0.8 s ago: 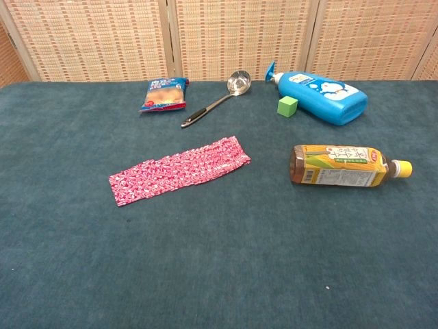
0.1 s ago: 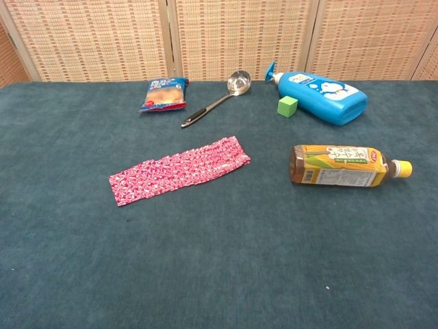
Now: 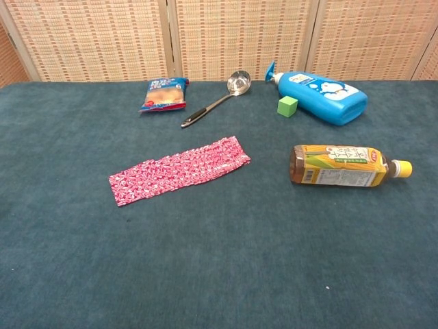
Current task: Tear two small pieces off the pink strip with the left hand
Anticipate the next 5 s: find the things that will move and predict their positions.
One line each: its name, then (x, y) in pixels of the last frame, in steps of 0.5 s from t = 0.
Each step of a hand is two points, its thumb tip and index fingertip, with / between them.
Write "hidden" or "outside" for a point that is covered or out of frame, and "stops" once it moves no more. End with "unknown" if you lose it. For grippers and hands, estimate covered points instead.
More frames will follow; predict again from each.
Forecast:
pink patterned card: (127, 187) (127, 187) (127, 187) (127, 187) (123, 186) (100, 187) (56, 189) (38, 192) (41, 193) hidden hidden
left robot hand: outside (49, 181)/(98, 169) (82, 189)/(127, 178) (92, 193)/(133, 182) (79, 196)/(121, 183) (52, 200)/(96, 185) (15, 203)/(51, 188) (24, 187)/(63, 171) (64, 181)/(109, 166) (88, 199)/(129, 188) (81, 203)/(123, 190)

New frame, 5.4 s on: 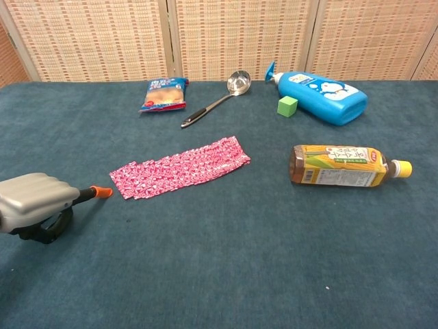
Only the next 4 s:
pink patterned card: (129, 180) (129, 180) (129, 180) (111, 189) (87, 201) (78, 209) (71, 218) (68, 223) (68, 223)
left robot hand: (67, 209)/(112, 193) (83, 194)/(125, 177) (98, 197)/(138, 180) (79, 210)/(122, 193) (50, 223)/(96, 206) (35, 224)/(77, 222) (23, 227)/(54, 239) (6, 213)/(25, 221) (0, 182)/(21, 158)

